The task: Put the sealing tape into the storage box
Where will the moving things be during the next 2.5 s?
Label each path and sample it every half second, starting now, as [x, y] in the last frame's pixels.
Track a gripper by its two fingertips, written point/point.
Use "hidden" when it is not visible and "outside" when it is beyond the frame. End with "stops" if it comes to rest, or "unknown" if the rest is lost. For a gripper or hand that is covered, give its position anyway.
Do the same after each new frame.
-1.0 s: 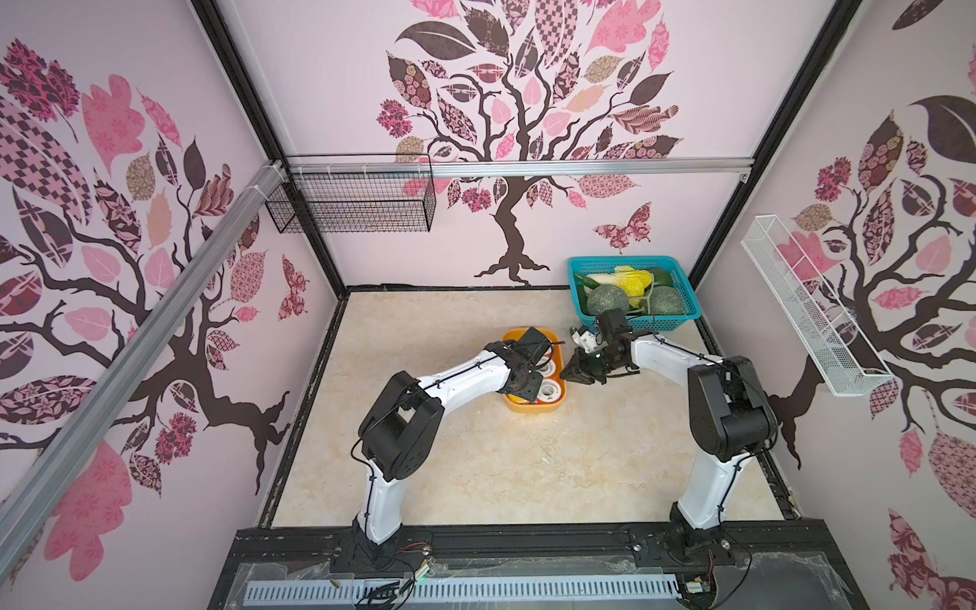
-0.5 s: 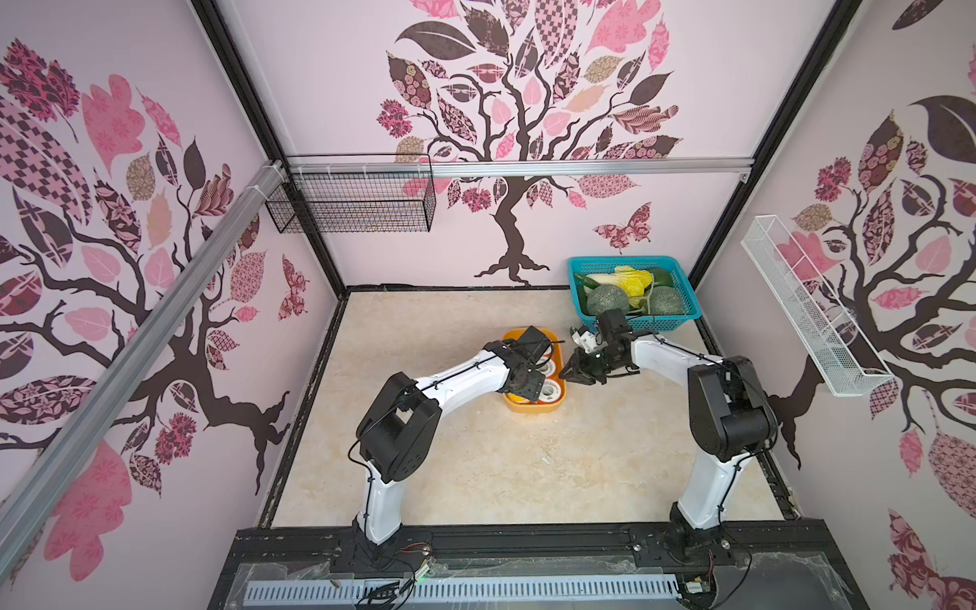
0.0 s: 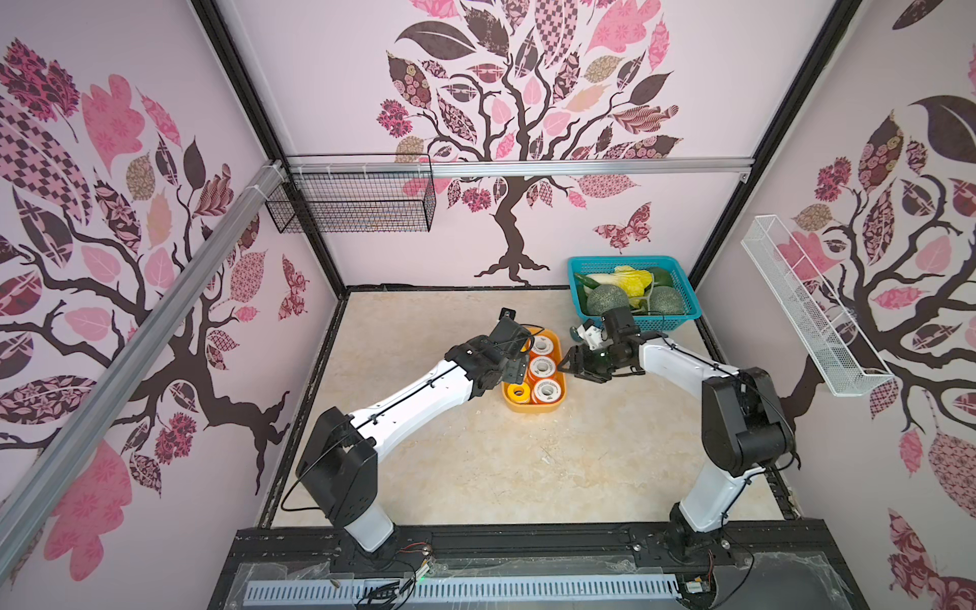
robot's left gripper: [484, 353]/[517, 362] [413, 354]/[447, 353] [363, 369]/[398, 358] [358, 378]/[394, 368] [372, 373]/[409, 365] [374, 367]/[411, 361]
robot's right gripper: [557, 369]/[574, 375] [595, 355]/[621, 360] [639, 355]/[674, 364] [658, 362]/[694, 375] [642, 360]/[678, 369] [633, 360]/[667, 366]

